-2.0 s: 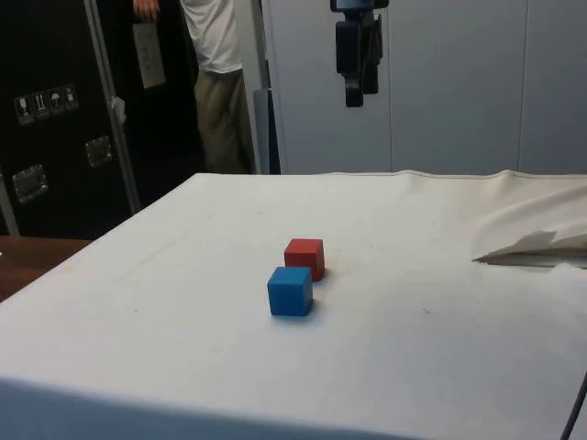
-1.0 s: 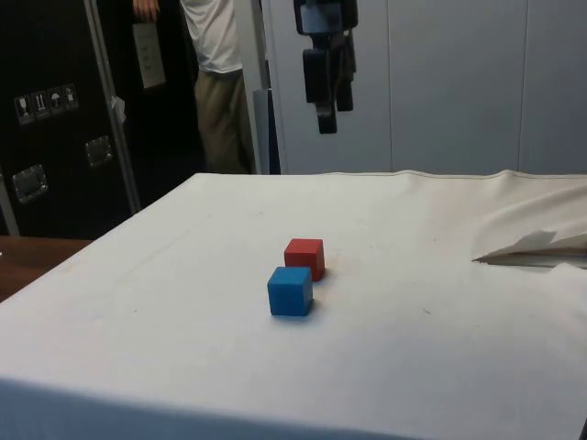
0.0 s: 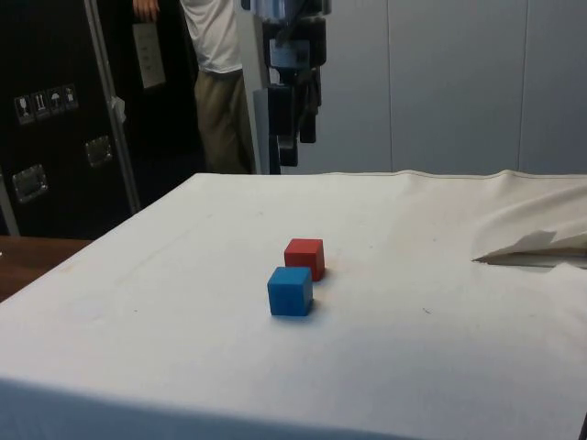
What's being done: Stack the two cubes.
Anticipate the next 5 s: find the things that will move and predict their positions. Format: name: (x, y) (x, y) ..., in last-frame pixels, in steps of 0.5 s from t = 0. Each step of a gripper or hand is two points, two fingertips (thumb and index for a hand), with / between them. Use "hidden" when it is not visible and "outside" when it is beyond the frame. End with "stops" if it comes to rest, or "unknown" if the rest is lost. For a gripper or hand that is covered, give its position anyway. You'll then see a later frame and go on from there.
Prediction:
red cube: (305, 259) (305, 259) (305, 259) (305, 259) (305, 259) (305, 259) (305, 259) (305, 259) (303, 247) (301, 227) (298, 206)
robot gripper: (289, 165)/(308, 141) (283, 188)/(301, 164) (286, 205)/(300, 181) (289, 223)/(303, 198) (294, 238)/(306, 212) (299, 251)/(310, 225) (300, 262)/(311, 235) (299, 275)/(309, 250) (297, 268)/(307, 245) (296, 248)/(305, 228) (294, 228)/(303, 211)

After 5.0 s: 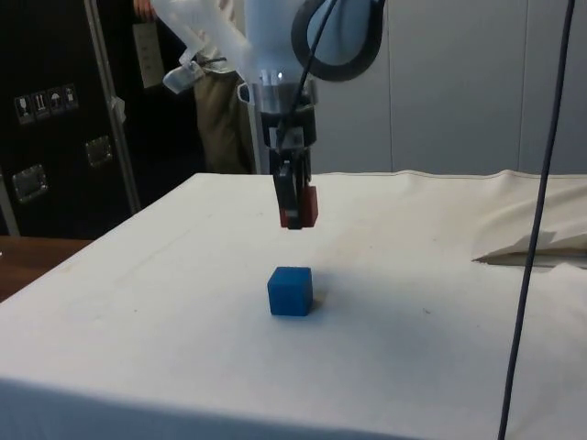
red cube: (298, 206) (292, 192) (287, 178) (281, 177) (276, 186) (277, 203) (277, 220) (278, 237) (281, 246) (285, 255) (287, 259)
robot gripper: (294, 228)/(303, 211) (289, 214)/(297, 197) (283, 200)/(292, 184) (277, 200)/(287, 184) (271, 209)/(283, 192) (271, 227)/(283, 208) (271, 244)/(284, 225) (271, 262)/(284, 242) (275, 269)/(288, 249) (279, 277)/(292, 256) (281, 280)/(293, 259)
bystander's hand: (159, 12)/(154, 21) outside outside outside outside outside outside outside outside outside (171, 11)/(164, 18)

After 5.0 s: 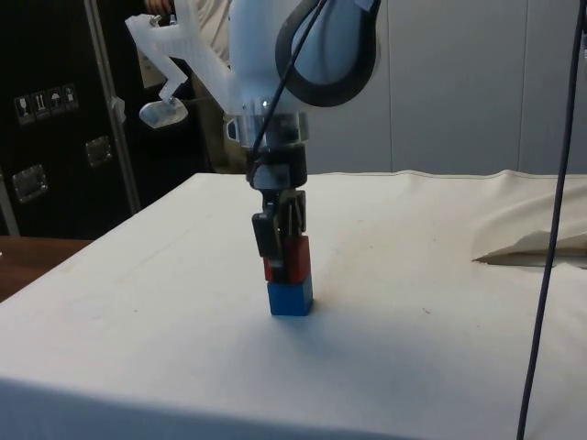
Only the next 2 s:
robot gripper: (281, 280)/(293, 259) (281, 281)/(294, 259) (274, 285)/(298, 256) (269, 249)/(294, 229) (264, 219)/(290, 202)

